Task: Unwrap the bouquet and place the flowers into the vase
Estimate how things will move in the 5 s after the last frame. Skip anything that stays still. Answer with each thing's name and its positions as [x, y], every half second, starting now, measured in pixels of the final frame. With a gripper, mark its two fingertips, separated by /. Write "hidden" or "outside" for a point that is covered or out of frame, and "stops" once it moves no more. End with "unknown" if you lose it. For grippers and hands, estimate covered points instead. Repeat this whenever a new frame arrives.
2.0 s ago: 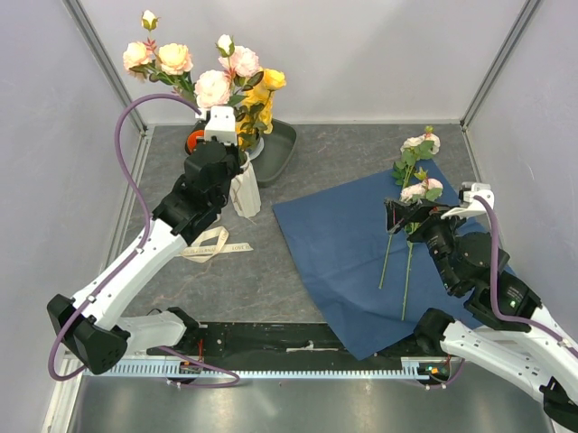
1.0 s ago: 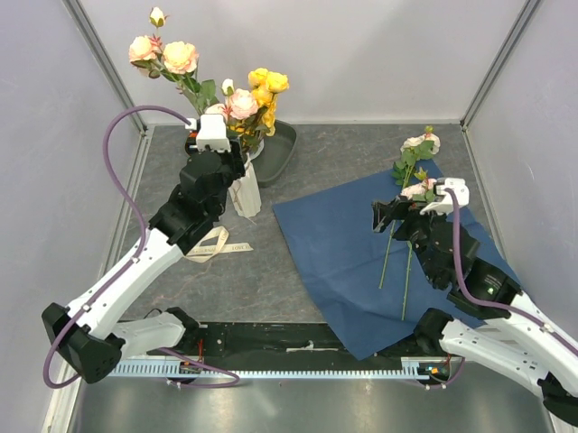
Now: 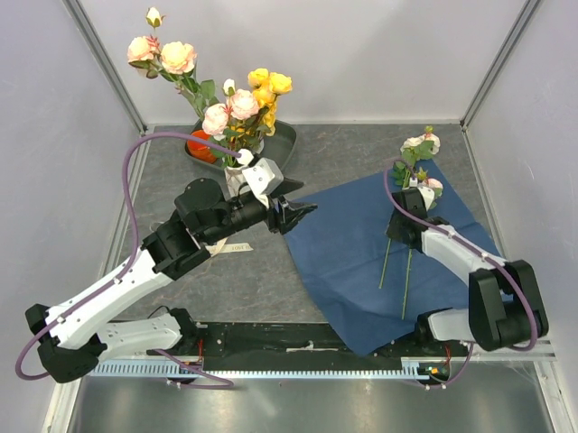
long cream rose stem: [406, 186] [407, 184] [401, 180] [387, 186] [383, 189] [383, 189] [388, 177] [399, 142] [378, 128] [348, 138] [326, 145]
robot's left gripper: [304, 184]/[316, 202] [311, 190]/[322, 209] [313, 192]/[324, 210] [316, 187]/[329, 204] [316, 189]/[329, 205] [318, 190]/[330, 206] [319, 191]/[331, 207] [322, 194]/[335, 211] [330, 198]/[343, 218] [329, 192]/[337, 206] [330, 192]/[333, 198]
robot's right gripper: [392, 232]/[401, 235] [394, 232]/[396, 233] [400, 210]/[400, 210] [396, 188]/[396, 188] [373, 212]/[390, 214] [376, 206]/[384, 206] [382, 204]/[382, 204] [393, 165]/[393, 165] [359, 183]/[359, 183] [336, 201]/[336, 201] [326, 210]/[326, 210]

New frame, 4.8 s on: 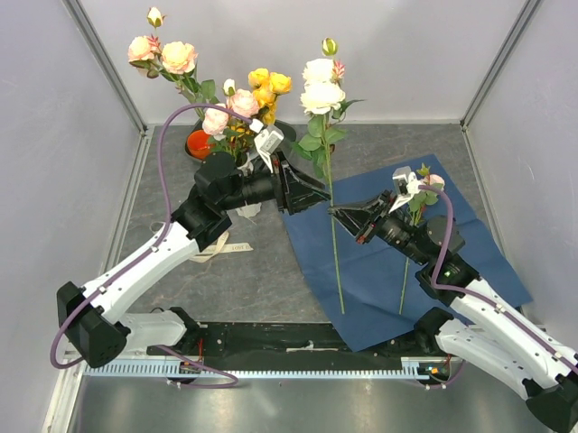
long cream rose stem: [328, 144] [320, 148] [283, 124] [238, 92] [193, 60] [198, 59] [215, 75] [220, 96] [196, 118] [192, 129] [194, 141]
robot's left gripper: [325, 186]/[330, 195] [334, 198]/[334, 199] [313, 184]/[313, 184] [224, 107]/[224, 107] [214, 86]/[214, 86] [217, 89]/[217, 89] [231, 116]/[231, 116] [228, 135]/[239, 136] [200, 135]/[236, 137] [224, 134]/[252, 143] [280, 156]/[297, 172]
robot's right gripper: [329, 208]/[329, 208] [323, 212]/[323, 212] [336, 206]/[360, 196] [376, 190]/[406, 192] [381, 194]/[410, 197] [383, 195]/[412, 198] [384, 197]/[414, 199] [381, 200]/[411, 202] [370, 212]/[402, 217] [410, 228]/[427, 236] [410, 244]/[412, 246]

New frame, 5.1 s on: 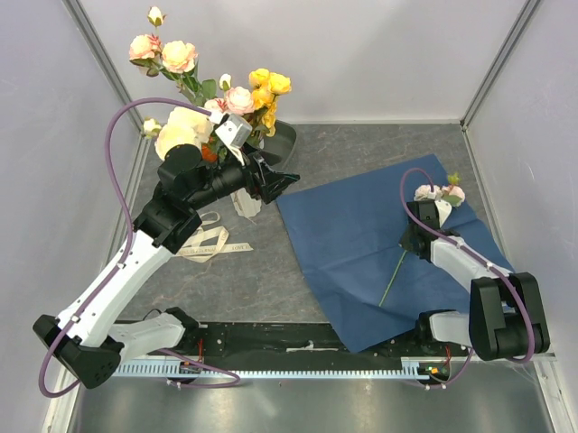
long cream rose stem: [195, 144] [201, 141] [204, 142] [205, 145] [205, 146] [202, 146] [199, 145] [193, 143] [185, 141] stops
pale pink rose stem: [423, 224] [419, 184] [355, 158] [320, 159] [313, 161] [305, 150] [294, 136] [249, 102] [208, 73] [202, 68] [217, 86]
robot's left gripper: [282, 158]/[298, 174] [294, 166]/[306, 181] [319, 181]/[325, 192] [323, 186]/[329, 194] [322, 186]/[326, 190] [324, 189]/[324, 189] [305, 172]/[305, 172] [240, 131]/[240, 131] [232, 109]/[232, 109] [224, 98]/[224, 98] [232, 116]/[232, 116]
robot's right gripper: [409, 244]/[409, 244] [409, 213]/[409, 213] [352, 198]/[352, 198] [322, 210]/[322, 210] [314, 213]/[314, 213] [317, 212]/[317, 212] [310, 216]/[340, 206] [324, 212]/[356, 205] [330, 211]/[362, 205] [336, 212]/[368, 207] [334, 214]/[366, 208]

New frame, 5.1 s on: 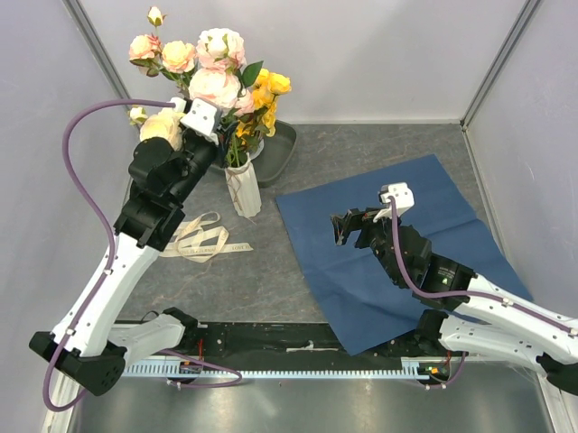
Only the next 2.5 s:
pale pink rose stem: [223, 94] [223, 98] [224, 103] [226, 110] [237, 124] [245, 134]
robot's left gripper: [235, 120]/[235, 120] [232, 126]/[232, 126] [234, 129]/[234, 129] [235, 131]/[235, 131] [222, 128]/[240, 133] [219, 127]/[245, 138]

